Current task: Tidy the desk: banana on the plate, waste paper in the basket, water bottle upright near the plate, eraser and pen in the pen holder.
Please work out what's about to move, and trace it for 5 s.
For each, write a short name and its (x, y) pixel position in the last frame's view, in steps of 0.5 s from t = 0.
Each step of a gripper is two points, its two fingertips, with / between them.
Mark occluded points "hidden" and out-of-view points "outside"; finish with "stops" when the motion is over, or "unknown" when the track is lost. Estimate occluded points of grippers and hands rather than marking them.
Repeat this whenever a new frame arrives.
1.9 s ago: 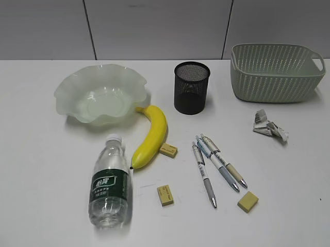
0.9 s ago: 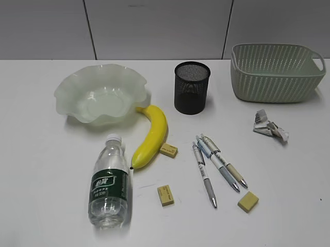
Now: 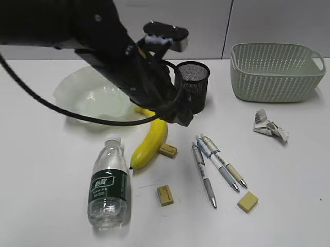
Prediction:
yellow banana: (153, 137) (153, 137) (152, 134) (126, 105) (100, 75) (107, 92) (110, 98) stops
robot's left gripper: (166, 109)/(186, 119) (150, 125)/(173, 134) (154, 133)/(167, 138) (160, 104)/(175, 107) (102, 71)/(115, 74) (96, 74)/(118, 77) outside/(25, 54) outside stops
robot's right gripper: outside outside outside outside outside outside outside outside outside outside (297, 118)/(322, 112)

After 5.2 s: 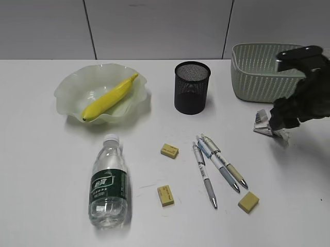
crumpled waste paper: (270, 127) (278, 85) hidden hidden hidden hidden hidden hidden hidden hidden hidden
water bottle with green label: (109, 182) (109, 182) (109, 182) (108, 182) (108, 182) (108, 182) (108, 182) (109, 182) (105, 175) (76, 127) (57, 117)
robot's left gripper: outside outside outside outside outside outside (78, 123)/(96, 130) (92, 157)/(123, 157) (104, 168)/(125, 164) (83, 102)/(103, 108) (60, 72)/(78, 75)
robot's right gripper: (273, 126)/(298, 119) (277, 120)/(278, 120) (285, 43)/(292, 42) (304, 27)/outside outside outside stops

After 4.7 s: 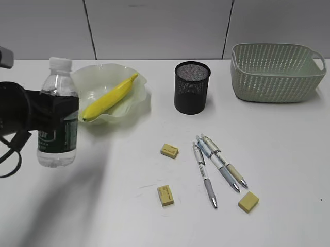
water bottle with green label: (58, 113) (56, 121) (57, 130) (72, 128) (89, 129) (89, 133) (88, 134) (86, 134) (78, 144) (72, 152) (73, 152)
robot's left gripper: (56, 98)/(75, 103) (64, 75)/(82, 80) (48, 122)/(67, 128) (75, 103)/(91, 115) (90, 116)/(105, 129) (89, 119)/(104, 132) (87, 121)/(102, 134) (86, 121)/(101, 133) (81, 133)/(100, 149) (74, 117)/(96, 135) (14, 52)/(39, 62)

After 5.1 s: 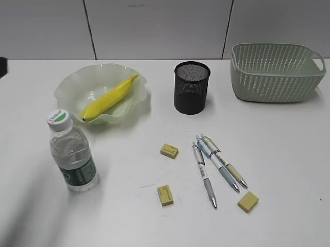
pen with beige grip: (224, 161) (224, 161) (224, 161) (224, 161) (224, 161) (224, 161) (224, 161) (222, 127) (218, 76) (210, 19) (189, 49)
robot's left gripper: outside/(4, 64) outside outside stops
robot's right gripper: outside outside outside outside (216, 139)/(229, 134) (210, 143)/(222, 138) (209, 145)/(221, 140) (211, 145)/(217, 142) (213, 120)/(219, 118) outside (186, 33)/(192, 31)

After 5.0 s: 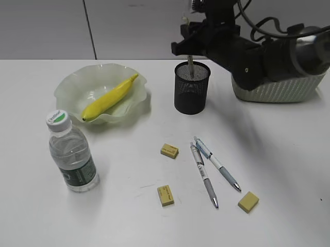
pen with beige grip: (189, 47) (185, 73) (184, 78) stops
robot's left gripper: outside outside outside outside outside outside outside outside outside (135, 151)/(143, 158) (191, 192)/(205, 202)
robot's right gripper: (187, 30)/(193, 28) (188, 50)/(204, 46) (274, 75)/(289, 67) outside outside outside outside stops

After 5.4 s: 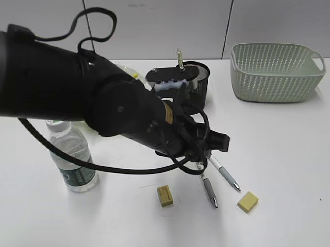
white and gray pen: (204, 175) (204, 175) (204, 175) (209, 153) (221, 104) (214, 49) (203, 35) (195, 61) (190, 79) stops
robot's left gripper: (192, 152)/(209, 155) (200, 165)/(216, 166) (195, 162)/(210, 164) (196, 163)/(200, 164) (205, 117)/(210, 118) (225, 12)/(230, 13) (202, 29)/(205, 30) (200, 39)/(210, 43) outside/(177, 2) (29, 21)/(50, 28) outside

